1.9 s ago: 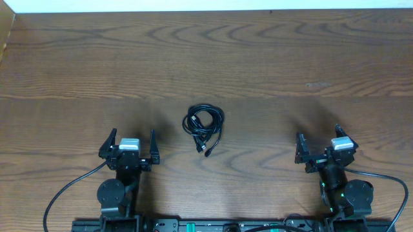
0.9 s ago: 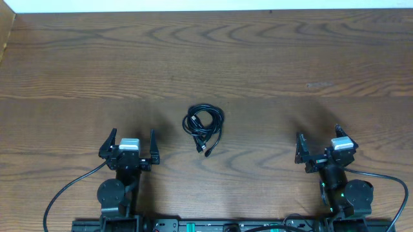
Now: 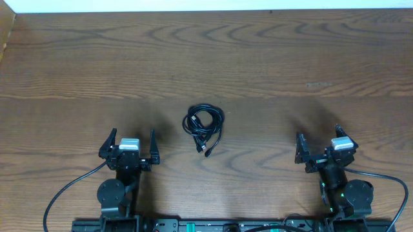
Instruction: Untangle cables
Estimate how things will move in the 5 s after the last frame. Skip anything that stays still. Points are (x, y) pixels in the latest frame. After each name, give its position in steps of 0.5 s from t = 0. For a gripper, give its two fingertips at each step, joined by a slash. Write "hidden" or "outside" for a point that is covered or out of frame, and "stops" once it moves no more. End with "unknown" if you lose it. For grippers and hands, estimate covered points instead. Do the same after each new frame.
robot's left gripper: (121, 127)/(156, 131) (121, 127)/(156, 131) (129, 126)/(162, 133) (145, 110)/(174, 122) (167, 102)/(194, 119) (173, 101)/(199, 118) (178, 97)/(207, 106) (181, 105)/(208, 112) (179, 109)/(205, 116) (178, 112)/(204, 119) (186, 113)/(199, 117)

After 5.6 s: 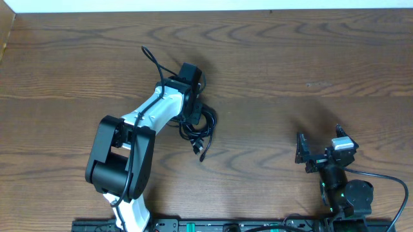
tangled black cable bundle: (198, 128) (197, 128) (200, 110) (227, 114) (249, 128) (251, 134) (255, 140) (264, 142) (262, 139) (251, 131) (245, 124)
robot's left gripper: (190, 117)/(191, 118) (189, 119)/(190, 119) (190, 97)/(192, 97) (224, 101)/(225, 102) (249, 112)/(250, 113) (254, 119)/(255, 121) (257, 119)/(258, 121) (267, 128)/(268, 130) (267, 137)/(267, 140) (251, 125)/(252, 127) (244, 110)/(245, 111)
robot's right gripper: (299, 132)/(334, 127) (295, 133)/(331, 124) (293, 135)/(327, 124) (265, 139)/(280, 120) (266, 135)/(274, 119) (268, 132)/(271, 119) (268, 135)/(270, 125) (269, 134)/(276, 129) (270, 134)/(284, 128) (272, 133)/(289, 129) (266, 141)/(277, 130)

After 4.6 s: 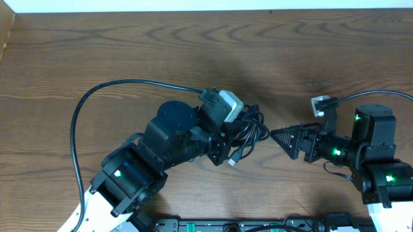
tangled black cable bundle: (248, 130) (246, 124) (249, 137) (252, 157) (256, 166) (259, 148) (264, 133) (271, 122) (278, 111) (281, 106) (281, 106)
robot's left gripper: (248, 122)/(250, 124) (244, 111)/(246, 112) (243, 139)/(244, 141) (253, 171)/(254, 174) (258, 172)/(258, 176) (270, 147)/(270, 178) (259, 123)/(272, 167) (246, 119)/(268, 150) (240, 115)/(267, 137) (275, 126)/(291, 142) (284, 123)/(297, 133)
robot's right gripper: (272, 133)/(289, 129) (266, 141)/(276, 129) (273, 132)/(280, 121) (276, 153)/(274, 135) (274, 168)/(270, 145) (271, 161)/(271, 161) (274, 122)/(274, 122) (283, 106)/(283, 106) (285, 103)/(285, 103) stops

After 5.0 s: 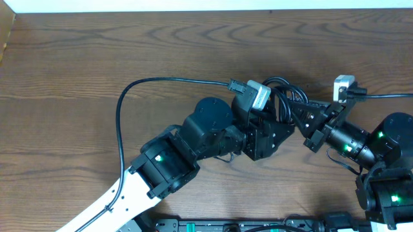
tangled black cable bundle: (281, 106) (283, 109) (284, 114) (279, 125) (286, 119) (277, 110) (276, 111) (275, 111) (275, 111) (280, 111) (285, 113)
robot's left gripper: (284, 123)/(297, 133) (289, 128)/(291, 129) (279, 135)/(280, 137) (259, 142)/(259, 144) (245, 136)/(255, 157) (247, 129)/(260, 146) (265, 128)/(272, 136) (261, 123)/(279, 140) (269, 131)/(270, 132) (271, 130)/(272, 131) (274, 121)/(283, 128)
robot's right gripper: (286, 103)/(286, 102) (285, 105)/(285, 105) (291, 111)/(291, 111) (294, 117)/(294, 117) (293, 117)/(293, 117) (284, 112)/(284, 112) (281, 113)/(281, 113) (280, 114)/(280, 114) (277, 116)/(277, 116) (275, 118)/(275, 118) (274, 121)/(274, 121)

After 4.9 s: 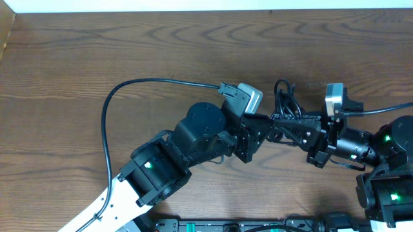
tangled black cable bundle: (285, 113) (283, 114) (277, 114) (272, 113) (267, 114) (263, 109) (268, 99) (274, 88) (272, 95) (273, 95) (268, 95)
robot's left gripper: (275, 122)/(282, 128) (266, 129)/(267, 130) (259, 121)/(261, 121) (250, 111)/(251, 112) (238, 101)/(239, 102) (227, 101)/(229, 102) (198, 104)/(234, 125) (224, 105)/(258, 122) (234, 97)/(268, 118) (227, 92)/(262, 110) (244, 95)/(250, 98)
robot's right gripper: (275, 121)/(275, 121) (274, 122)/(274, 122) (274, 123)/(274, 123) (275, 138)/(275, 138) (275, 149)/(275, 149) (270, 118)/(270, 118) (275, 100)/(275, 100) (283, 85)/(283, 85) (279, 92)/(279, 92) (281, 94)/(281, 94) (280, 99)/(280, 99)

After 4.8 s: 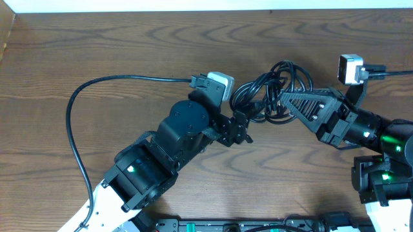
tangled black cable bundle: (271, 95) (263, 95) (246, 100) (244, 111) (243, 124) (251, 143) (261, 145) (252, 139) (243, 134) stops
robot's left gripper: (232, 92)/(259, 107) (241, 92)/(244, 93) (219, 88)/(221, 89) (226, 98)/(228, 100) (220, 114)/(221, 116) (233, 139)/(234, 141) (252, 142)/(253, 145) (253, 126)/(254, 129) (240, 117)/(241, 119) (217, 105)/(219, 106) (216, 104)/(218, 105)
robot's right gripper: (282, 96)/(282, 96) (277, 104)/(277, 104) (269, 114)/(269, 114) (268, 119)/(271, 114) (264, 135)/(275, 110) (266, 142)/(277, 113) (273, 136)/(280, 122) (280, 128)/(280, 128) (275, 134)/(275, 134) (268, 145)/(268, 145) (271, 139)/(281, 118)

